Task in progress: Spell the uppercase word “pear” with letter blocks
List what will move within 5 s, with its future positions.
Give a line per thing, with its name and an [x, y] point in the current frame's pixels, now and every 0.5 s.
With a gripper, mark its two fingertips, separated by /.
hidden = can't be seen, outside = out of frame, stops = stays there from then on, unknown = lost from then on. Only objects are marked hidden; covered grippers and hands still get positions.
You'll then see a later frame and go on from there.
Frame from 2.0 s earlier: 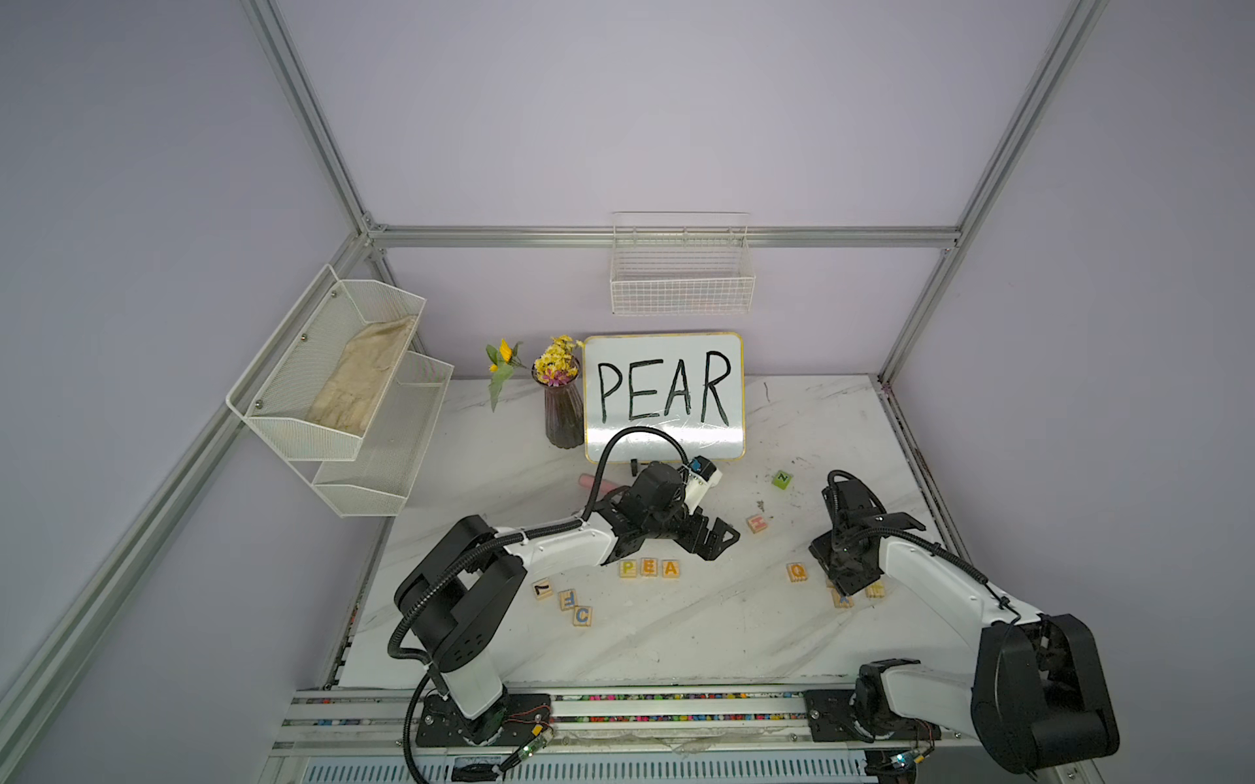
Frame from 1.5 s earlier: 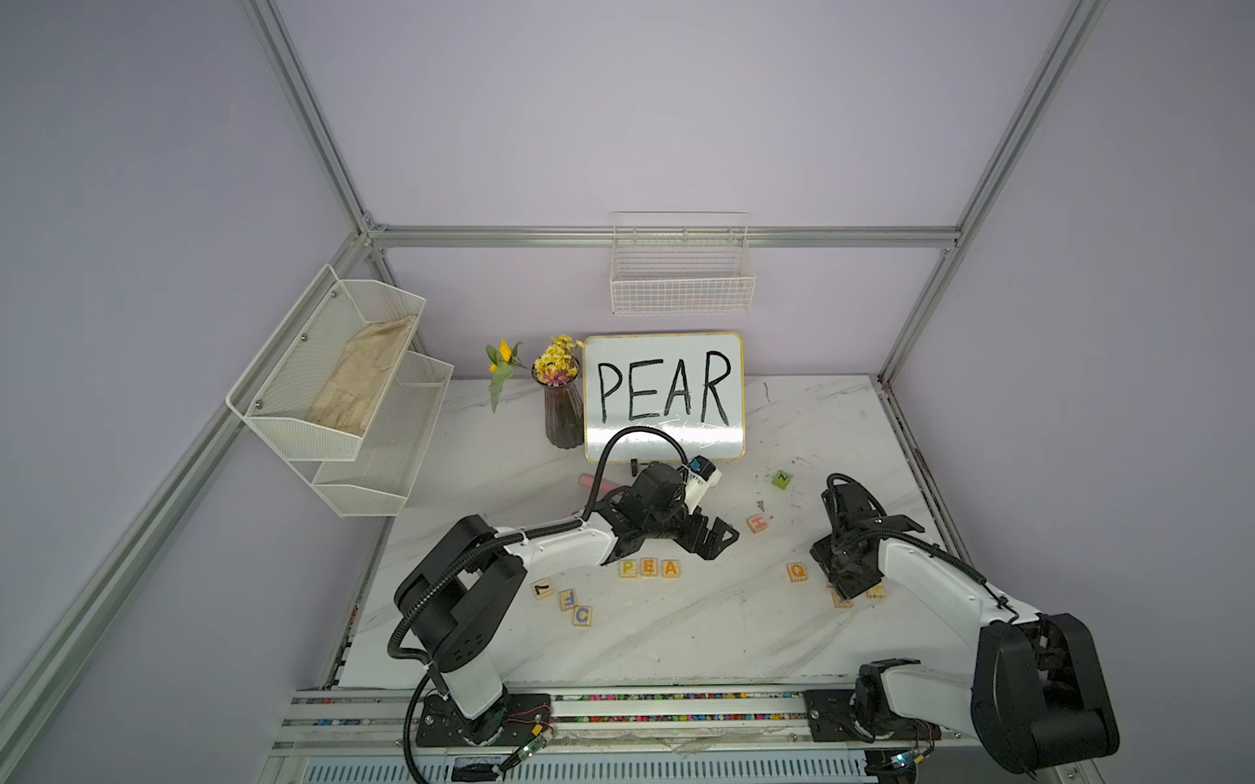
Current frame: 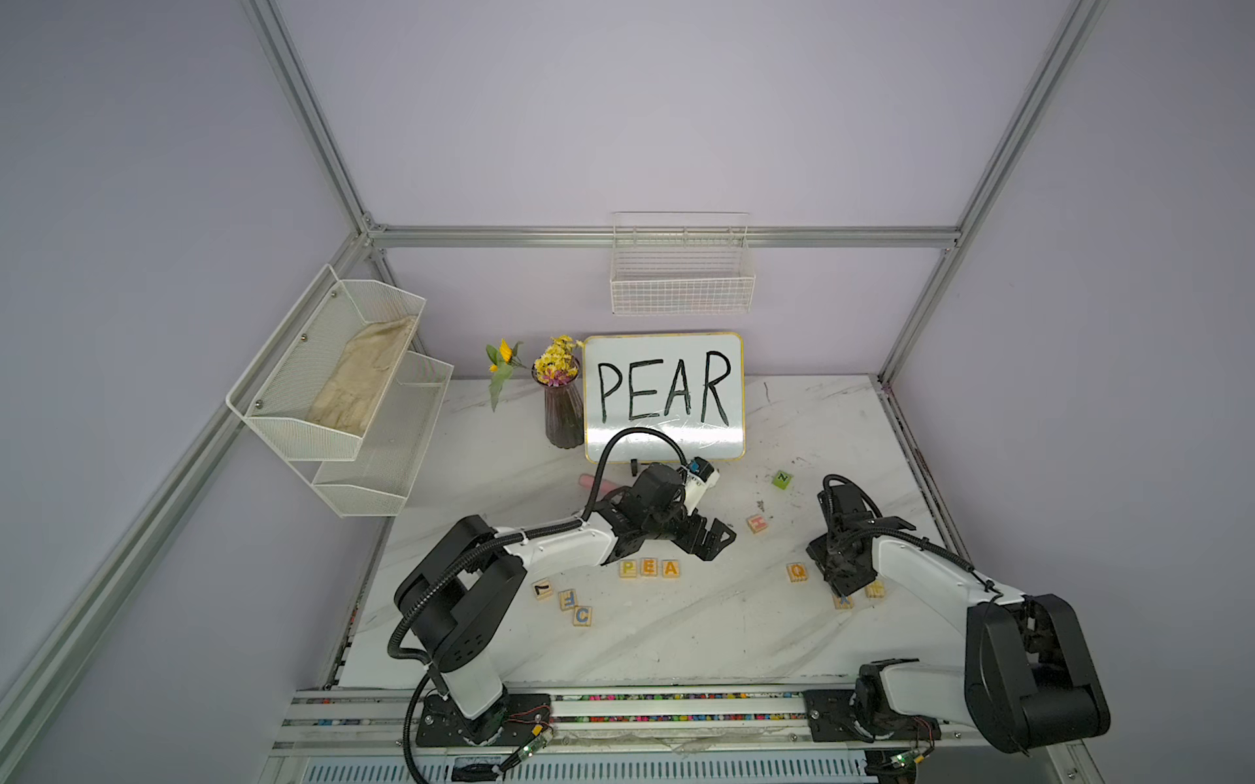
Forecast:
robot's left gripper: [699, 513]/[735, 536] [699, 513]/[735, 536] [698, 513]/[734, 537] [698, 514]/[734, 537] [697, 513]/[733, 537] [694, 514]/[731, 538] [691, 512]/[728, 535] [691, 511]/[727, 534] [691, 511]/[727, 534] [691, 510]/[727, 533] [670, 499]/[710, 522]
robot's right gripper: [821, 559]/[837, 583] [821, 544]/[837, 569] [824, 543]/[840, 569] [823, 543]/[838, 569] [818, 539]/[832, 565] [814, 528]/[828, 554] [813, 529]/[828, 553] [803, 537]/[822, 556] [805, 542]/[821, 557] [811, 529]/[824, 540] [740, 523]/[755, 527]

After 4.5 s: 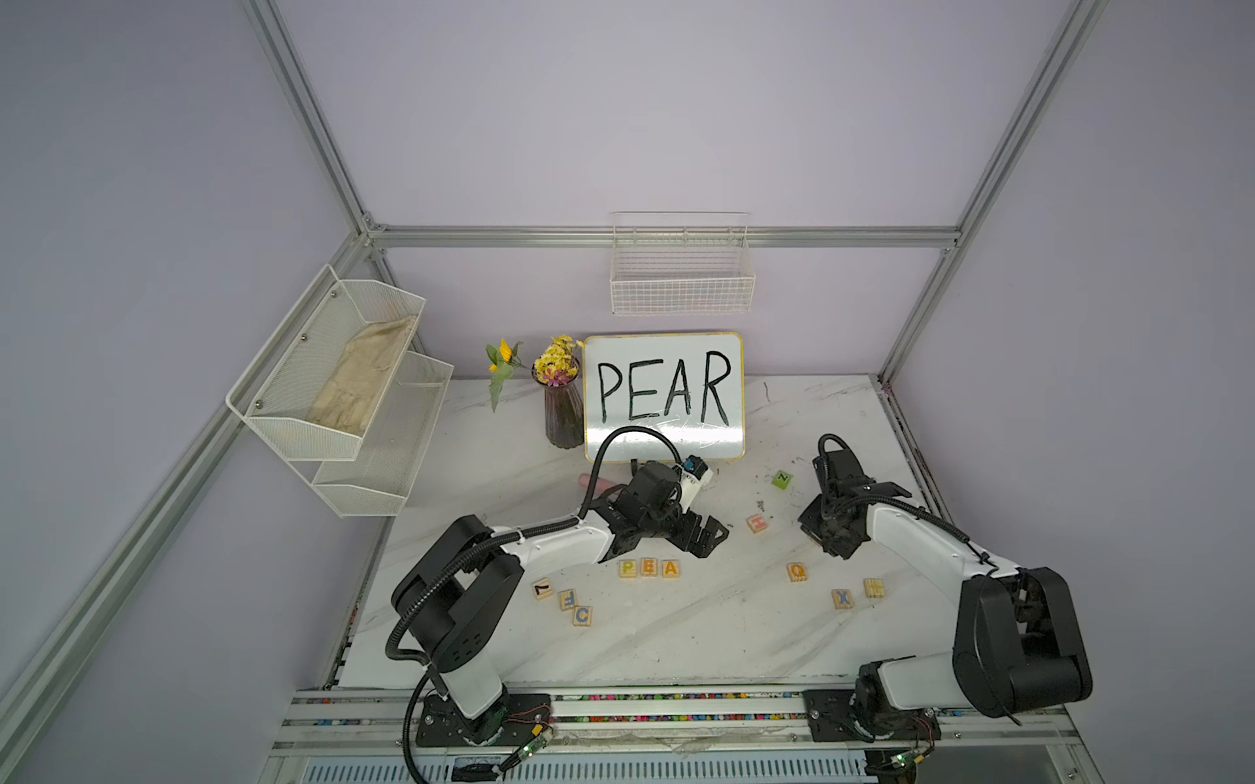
robot's left gripper: [691, 510]/[727, 533] [670, 499]/[710, 522] [631, 519]/[675, 537] [624, 521]/[669, 538] stops
robot's right gripper: [811, 529]/[824, 540] [740, 523]/[755, 527] [700, 550]/[715, 549] [689, 564]/[704, 562] [686, 567]/[701, 566] stops

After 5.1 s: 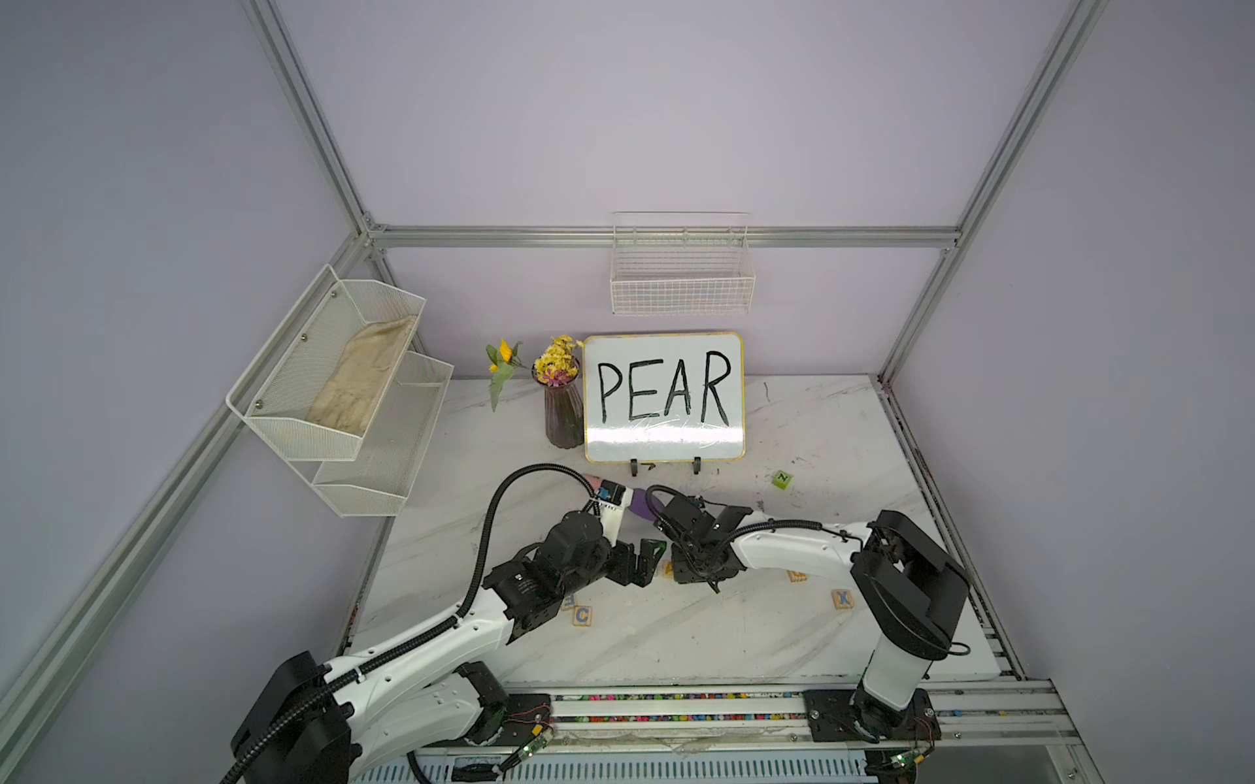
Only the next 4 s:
robot's left gripper: [620, 527]/[665, 544] [620, 527]/[665, 544] [618, 525]/[663, 542] [547, 491]/[600, 495] [463, 465]/[517, 455] [459, 488]/[509, 475] [468, 484]/[518, 475] stops
robot's right gripper: [681, 570]/[701, 568] [680, 569]/[702, 568] [677, 536]/[705, 533] [747, 445]/[794, 442] [826, 453]/[879, 460] [842, 480]/[892, 490] [803, 480]/[850, 482] [786, 490]/[830, 490] [789, 483]/[833, 484]

